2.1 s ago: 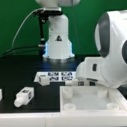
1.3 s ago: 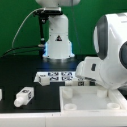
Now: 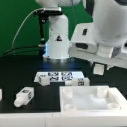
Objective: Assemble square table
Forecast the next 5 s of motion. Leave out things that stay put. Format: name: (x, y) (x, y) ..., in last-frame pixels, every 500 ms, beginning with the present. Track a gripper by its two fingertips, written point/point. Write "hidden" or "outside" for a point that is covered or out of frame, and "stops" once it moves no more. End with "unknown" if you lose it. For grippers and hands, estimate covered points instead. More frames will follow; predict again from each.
white table leg: (99, 69) (103, 64) (112, 64) (112, 68) (112, 71) (114, 76) (114, 82) (114, 86) (114, 90) (115, 93) (115, 94)
gripper: (94, 65)/(104, 67) (97, 59)/(108, 60) (104, 58)/(115, 58) (111, 57)/(123, 56) (107, 59)/(118, 58) (107, 61)/(119, 60) (107, 69)/(118, 68) (106, 72)/(118, 71) (107, 77)/(118, 76) (108, 82)/(119, 82) (108, 83)/(119, 82)

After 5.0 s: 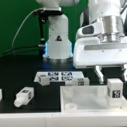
gripper: (108, 83)/(119, 82) (101, 81)/(126, 80) (105, 86)/outside (111, 87)/(124, 87) (111, 87)/(122, 88) (113, 87)/(119, 91) (106, 86)/outside (103, 88)/outside (106, 89)/outside (110, 88)/(121, 90) (116, 87)/(121, 91)

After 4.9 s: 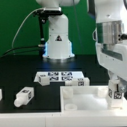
gripper: (116, 87)/(121, 91) (114, 86)/(124, 91) (107, 87)/outside (109, 89)/outside (109, 89)/(120, 91) (112, 88)/(117, 91) (102, 87)/(123, 91) (99, 88)/(125, 90) (102, 90)/(124, 89) (108, 90)/(120, 90) (113, 88)/(119, 91)

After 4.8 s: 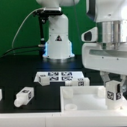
gripper: (110, 88)/(120, 91) (115, 88)/(118, 91) (111, 87)/(123, 92) (107, 87)/outside (105, 80)/outside (105, 81)/outside (91, 76)/(116, 77) (85, 76)/(109, 76) (79, 69)/(97, 71) (76, 71)/(90, 74) (75, 73)/(86, 77)

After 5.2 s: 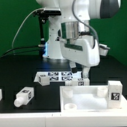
white table leg: (78, 82) (78, 82) (78, 82) (78, 82) (78, 82) (78, 82) (79, 82) (79, 81) (77, 81) (83, 81) (83, 81)
gripper: (74, 73)/(83, 77) (75, 74)/(83, 79) (74, 75)/(79, 81) (74, 80)/(77, 87) (74, 82)/(76, 85) (78, 81)/(79, 84) (78, 81)/(80, 84) (78, 82)/(75, 83) (75, 82)/(70, 82) (88, 81)/(80, 80) (88, 83)/(79, 81)

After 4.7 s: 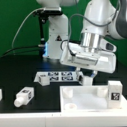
white table leg: (86, 81) (82, 82) stops
gripper: (89, 82)/(81, 80) (89, 83)/(74, 81) (87, 80)/(70, 77) (84, 76)/(71, 73) (75, 72)/(73, 69) (73, 73)/(79, 71) (67, 82)/(83, 84) (68, 84)/(87, 85) (74, 81)/(94, 80) (75, 73)/(94, 73) (71, 73)/(90, 74)

